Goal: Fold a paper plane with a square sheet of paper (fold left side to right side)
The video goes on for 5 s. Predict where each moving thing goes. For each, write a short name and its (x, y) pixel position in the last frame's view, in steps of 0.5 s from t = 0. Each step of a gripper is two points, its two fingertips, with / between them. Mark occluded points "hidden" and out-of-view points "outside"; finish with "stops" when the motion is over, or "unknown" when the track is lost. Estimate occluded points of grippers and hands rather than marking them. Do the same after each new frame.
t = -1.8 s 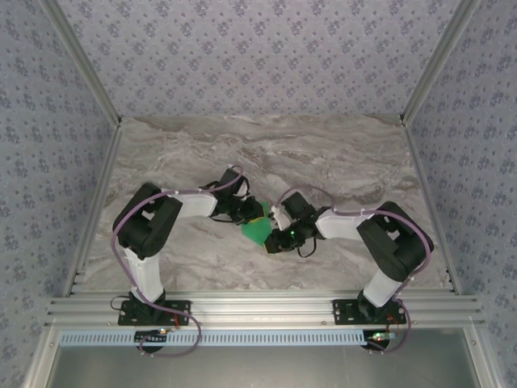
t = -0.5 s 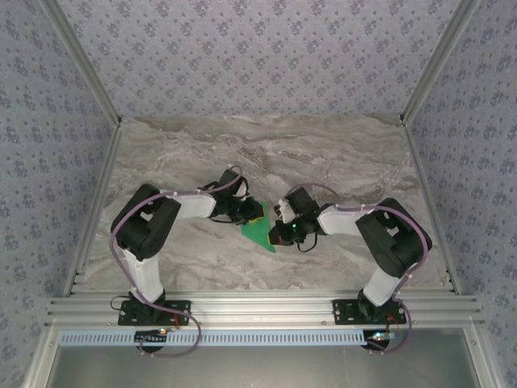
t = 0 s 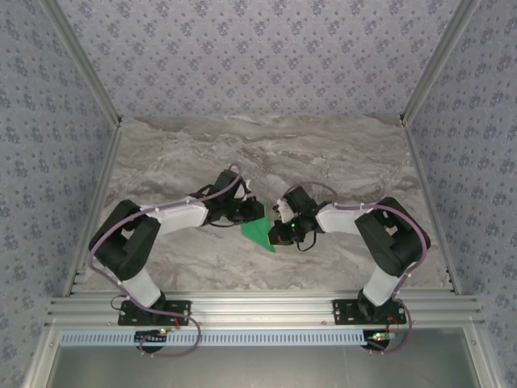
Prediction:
robot's left gripper: (263, 215)/(264, 215) (264, 228)/(265, 228) (263, 230)/(263, 230) (257, 223)/(258, 223) (252, 216)/(252, 216) (241, 200)/(242, 199) (241, 192)/(243, 191) (258, 218)/(259, 217) stops
robot's right gripper: (270, 243)/(270, 243) (270, 244)/(270, 244) (270, 244)/(270, 244) (271, 245)/(271, 245) (270, 244)/(270, 244) (270, 244)/(270, 244) (270, 244)/(270, 244) (270, 243)/(270, 243) (275, 239)/(275, 239) (261, 228)/(261, 228) (264, 234)/(264, 234)

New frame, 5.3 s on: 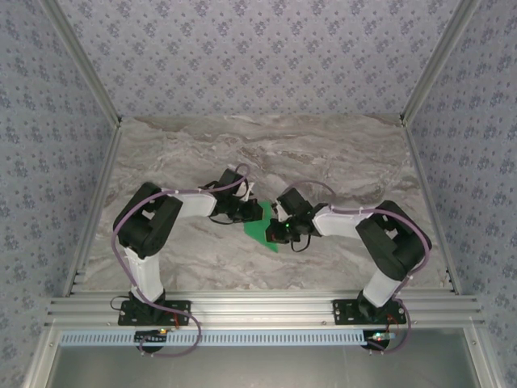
green folded paper: (260, 223) (261, 224) (261, 224) (260, 224) (260, 224) (262, 224) (262, 215) (264, 185) (267, 183) (271, 191) (276, 221)
robot's left gripper: (260, 218)/(262, 217) (261, 218)/(262, 218) (261, 219)/(262, 218) (258, 216)/(263, 215) (249, 211)/(257, 208) (252, 217)/(261, 214) (263, 206)/(263, 206) (262, 171)/(262, 171) (264, 169)/(265, 169) (213, 181)/(229, 178) (178, 195)/(198, 190)
robot's right gripper: (268, 241)/(268, 241) (275, 249)/(275, 249) (277, 253)/(277, 253) (288, 254)/(291, 254) (287, 236)/(294, 236) (288, 234)/(296, 234) (286, 232)/(302, 233) (281, 211)/(287, 211) (270, 207)/(271, 206) (280, 211)/(280, 211) (295, 223)/(295, 223)

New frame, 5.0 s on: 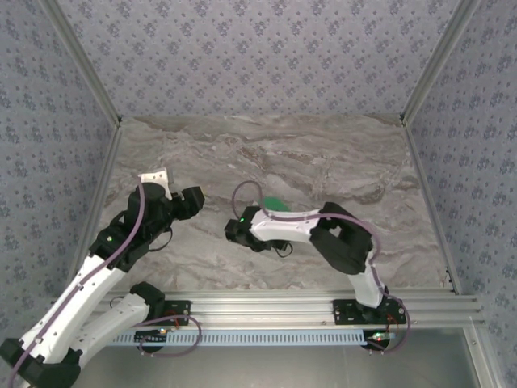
robot's left gripper: (178, 195)/(198, 190) (190, 201)/(210, 195) (233, 219)/(249, 213) (255, 219)/(268, 214) (264, 216)/(266, 215) (261, 203)/(261, 203) (259, 210)/(259, 210) (259, 211)/(259, 211) (235, 211)/(249, 213) (256, 234)/(272, 244) (274, 235)/(290, 247)
robot's right gripper: (295, 224)/(295, 224) (272, 261)/(280, 240) (280, 227)/(303, 216) (294, 216)/(312, 214) (296, 217)/(313, 217) (295, 214)/(308, 213) (277, 216)/(281, 212) (276, 219)/(276, 218) (281, 224)/(281, 224) (290, 218)/(290, 218) (291, 220)/(291, 220)

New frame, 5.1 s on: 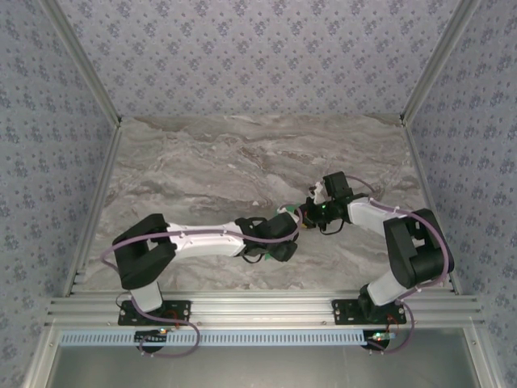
green folded paper: (284, 228) (284, 228) (286, 228) (289, 227) (292, 227) stops
robot's left gripper: (273, 236)/(289, 247) (275, 239)/(285, 246) (277, 243)/(281, 245) (282, 242)/(284, 243) (287, 239)/(289, 240) (291, 240)/(292, 240) (290, 240)/(291, 241) (289, 240)/(290, 240) (287, 240)/(288, 240) (285, 238)/(286, 238) (284, 237)/(285, 237)
robot's right gripper: (291, 221)/(291, 221) (291, 222)/(291, 222) (290, 222)/(291, 223) (309, 202)/(320, 209) (304, 207)/(318, 219) (298, 203)/(309, 214) (295, 204)/(307, 215) (294, 206)/(307, 215) stops

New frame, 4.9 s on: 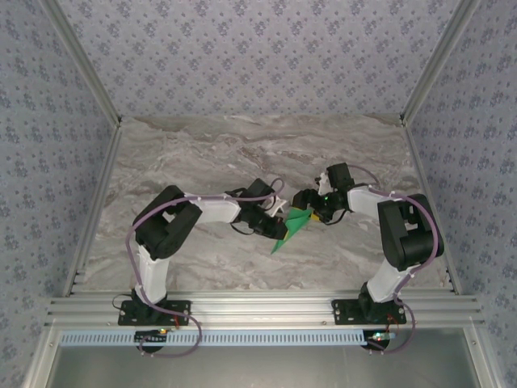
robot's left gripper: (284, 237)/(286, 237) (285, 236)/(287, 236) (287, 235)/(288, 235) (287, 235)/(288, 235) (286, 235)/(286, 235) (287, 234)/(287, 234) (287, 232)/(287, 232) (286, 228)/(290, 228) (279, 222)/(286, 222) (286, 218)/(289, 217) (288, 216)/(288, 216)
robot's right gripper: (292, 207)/(306, 216) (296, 205)/(310, 214) (296, 208)/(311, 218) (292, 211)/(306, 220) (303, 205)/(317, 216) (298, 220)/(309, 227) (296, 217)/(305, 222) (292, 212)/(301, 218) stops

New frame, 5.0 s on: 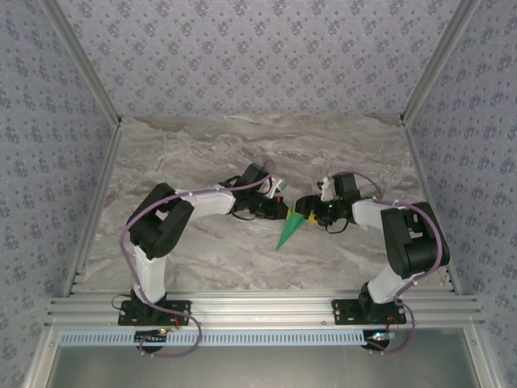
robot's left gripper: (288, 216)/(288, 216) (288, 218)/(288, 218) (289, 217)/(289, 217) (288, 221)/(288, 221) (289, 221)/(289, 221) (289, 221)/(289, 221) (289, 221)/(289, 221) (290, 221)/(290, 221) (291, 221)/(291, 221) (282, 222)/(286, 222) (288, 231)/(289, 231)
robot's right gripper: (293, 210)/(303, 217) (293, 210)/(304, 217) (292, 211)/(304, 217) (292, 211)/(304, 217) (292, 211)/(304, 217) (300, 207)/(309, 211) (292, 214)/(296, 216) (295, 218)/(299, 220) (297, 221)/(301, 222) stops

